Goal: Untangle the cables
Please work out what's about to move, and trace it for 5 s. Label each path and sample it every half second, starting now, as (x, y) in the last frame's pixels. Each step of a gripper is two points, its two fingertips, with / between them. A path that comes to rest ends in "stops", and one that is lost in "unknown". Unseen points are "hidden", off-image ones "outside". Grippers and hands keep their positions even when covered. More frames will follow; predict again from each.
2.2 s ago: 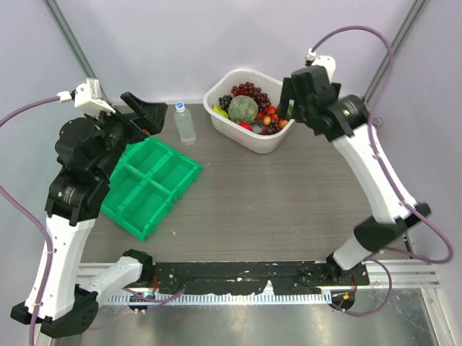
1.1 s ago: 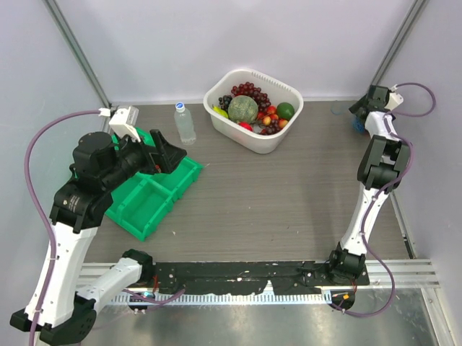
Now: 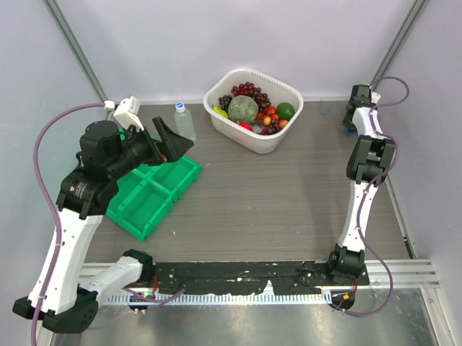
blue cable: (337, 117) (305, 169) (260, 215) (256, 217) (255, 218) (234, 181) (208, 136) (212, 141) (203, 159) (177, 170) (177, 173)
blue cable: (352, 130) (309, 174) (289, 214) (278, 217) (277, 217) (281, 213) (286, 209) (290, 206) stops
orange cable: hidden (315, 172) (291, 207) (284, 211) (283, 210) (289, 207) (297, 203) (301, 203) stops
purple cable: hidden (313, 172) (291, 208) (286, 213) (286, 213) (291, 210) (298, 206) (302, 205) stops
yellow cable: hidden hidden (290, 204) (280, 203) (279, 203) (287, 201) (296, 197) hidden hidden hidden hidden
robot's left gripper: (172, 144)/(193, 141) (193, 147)/(207, 139) (222, 181)/(236, 174) (228, 214)/(245, 213) (244, 212)/(252, 212) (243, 205)/(243, 205) (214, 112)/(214, 112) (209, 96)/(209, 96) (181, 142)/(181, 142) (166, 146)/(166, 146) (165, 153)/(165, 153)
robot's right gripper: (349, 129)/(351, 130) (306, 175)/(309, 175) (285, 213)/(288, 214) (274, 211)/(284, 213) (276, 208)/(284, 210) (279, 213)/(286, 215) (291, 209)/(297, 211) (295, 202)/(305, 205) (291, 202)/(299, 204) stops

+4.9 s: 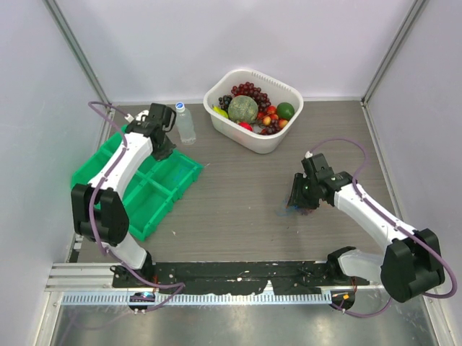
blue cable: (291, 208) (292, 208) (292, 208) (292, 207) (292, 206) (292, 207) (293, 205) (281, 192) (216, 138) (193, 120) (215, 155)
orange cable: (302, 205) (304, 205) (305, 205) (305, 205) (305, 204) (304, 204) (302, 203) (300, 200) (299, 197) (299, 196) (299, 194)
yellow cable: hidden hidden hidden hidden (300, 197) (300, 197) (299, 196) (299, 193) (299, 190) (299, 188) (298, 186)
robot's left gripper: (166, 156)/(166, 156) (157, 131)/(157, 131) (166, 162)/(167, 162) (159, 166)/(174, 156) (235, 205)/(250, 202) (278, 204)/(291, 205) (283, 207)/(288, 207) (278, 199)/(278, 199) (215, 113)/(215, 113) (178, 99)/(178, 99) (175, 113)/(175, 113)
robot's right gripper: (289, 204)/(298, 206) (286, 204)/(295, 206) (286, 203)/(294, 204) (289, 200)/(298, 202) (292, 200)/(300, 202) (289, 202)/(296, 204) (295, 202)/(302, 205) (296, 205)/(302, 207) (298, 205)/(304, 208) (297, 204)/(304, 208) (297, 199)/(304, 202)

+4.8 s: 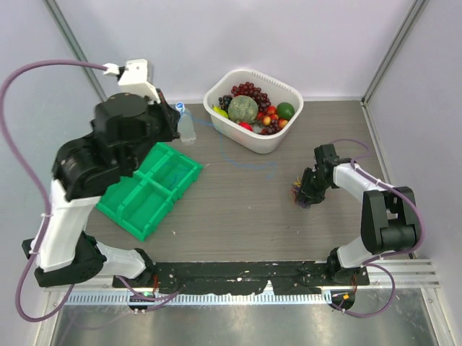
blue cable: (232, 151) (174, 164) (172, 163) (171, 176) (173, 177) stops
orange cable: (299, 194) (300, 193) (300, 193) (300, 193) (298, 193) (298, 194) (298, 194) (299, 194) (300, 194) (288, 196) (259, 201)
purple cable: (302, 197) (302, 196) (302, 195) (302, 196) (302, 197) (302, 198) (302, 198) (302, 197) (303, 196) (290, 198) (260, 203)
yellow cable: (298, 187) (298, 185) (298, 185) (298, 185) (298, 185) (298, 185) (298, 185) (298, 185) (298, 185) (286, 188) (260, 192)
robot's left gripper: (178, 112)/(178, 112) (164, 108)/(164, 108) (153, 110)/(153, 110) (161, 128)/(161, 128) (179, 160)/(179, 160) (177, 177)/(177, 177) (169, 172)/(169, 172) (172, 175)/(172, 175) (159, 171)/(172, 163) (188, 195)/(202, 187) (229, 207)/(235, 206)
robot's right gripper: (296, 199)/(304, 203) (297, 196)/(304, 199) (296, 196)/(304, 199) (295, 197)/(303, 200) (297, 199)/(305, 203) (298, 200)/(306, 203) (298, 199)/(305, 202) (297, 197)/(305, 200) (307, 186)/(315, 189) (286, 191)/(294, 193) (261, 194)/(269, 197)

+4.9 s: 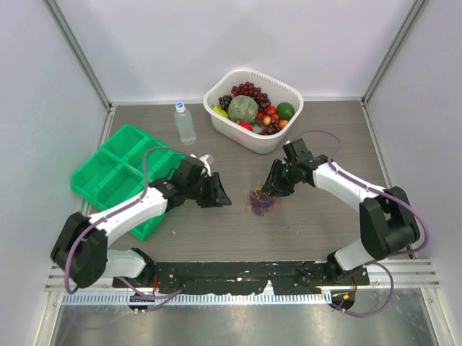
orange cable: (259, 200) (259, 201) (258, 201) (257, 201) (257, 201) (257, 201) (249, 196) (242, 194) (243, 188) (252, 166) (259, 153)
purple cable: (261, 203) (260, 204) (259, 204) (259, 204) (258, 204) (258, 203) (258, 199) (247, 201) (241, 198) (246, 180) (251, 184)
yellow cable: (260, 192) (260, 192) (260, 191) (261, 191) (261, 191) (261, 191) (251, 193) (234, 204) (235, 199) (240, 176) (238, 188)
robot's left gripper: (223, 204)/(230, 202) (241, 199)/(245, 199) (249, 199)/(252, 199) (242, 194)/(250, 194) (239, 199)/(246, 199) (244, 199)/(250, 199) (239, 200)/(239, 200) (231, 172)/(231, 172) (246, 156)/(246, 156) (262, 145)/(262, 145) (261, 114)/(261, 114)
robot's right gripper: (262, 191)/(270, 195) (262, 196)/(270, 199) (263, 202)/(271, 204) (263, 203)/(271, 205) (263, 204)/(270, 206) (262, 203)/(270, 206) (265, 202)/(272, 205) (267, 200)/(276, 202) (262, 194)/(275, 195) (249, 176)/(259, 176) (271, 198)/(271, 198)

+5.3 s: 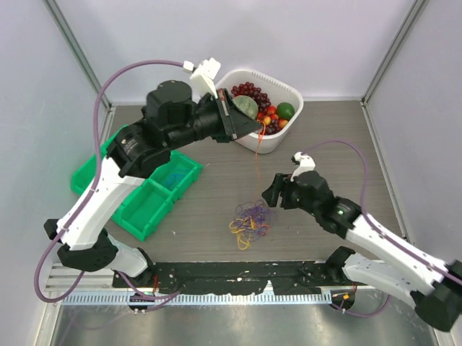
orange cable: (260, 162) (259, 155) (256, 148) (231, 141) (170, 143) (154, 181) (159, 153) (138, 138) (153, 160) (153, 158) (147, 161)
purple cable: (253, 218) (254, 180) (252, 188) (250, 186) stops
yellow cable: (244, 231) (255, 193) (258, 197) stops
robot's left gripper: (260, 124)/(260, 124) (260, 132)/(260, 132) (266, 110)/(266, 110) (218, 81)/(218, 81) (155, 124)/(155, 124) (136, 132)/(136, 132) (125, 105)/(125, 105) (118, 98)/(118, 98) (128, 127)/(128, 127) (130, 133)/(130, 133) (142, 153)/(143, 153)
robot's right gripper: (264, 194)/(280, 193) (259, 186)/(276, 179) (242, 169)/(258, 165) (249, 192)/(265, 190) (254, 195)/(271, 193) (254, 196)/(271, 195) (258, 194)/(275, 194) (257, 188)/(274, 188) (260, 187)/(277, 188) stops

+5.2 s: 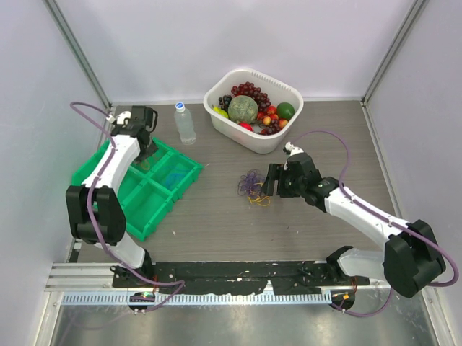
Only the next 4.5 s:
orange cable: (145, 163) (145, 168) (145, 168) (149, 163) (149, 158) (151, 155) stops
purple cable: (250, 183) (250, 183) (250, 183) (250, 183) (250, 183) (252, 184) (249, 187) (247, 194) (248, 203) (250, 203)
yellow cable: (258, 198) (258, 198) (258, 198) (258, 198) (258, 198) (258, 198) (254, 202) (248, 209) (245, 217) (246, 216)
robot's left gripper: (140, 161)/(149, 154) (137, 161)/(153, 148) (132, 179)/(145, 166) (141, 164)/(141, 164) (143, 155)/(143, 155) (133, 155)/(145, 144) (187, 170)/(198, 164) (224, 201)/(234, 198) (234, 217)/(237, 217) (235, 211)/(242, 212)
robot's right gripper: (262, 189)/(280, 189) (256, 187)/(273, 187) (259, 190)/(277, 190) (263, 189)/(281, 189) (263, 188)/(281, 188) (256, 183)/(274, 184) (253, 184)/(266, 184) (252, 210)/(253, 211) (253, 207)/(254, 207) (253, 207)/(254, 207)

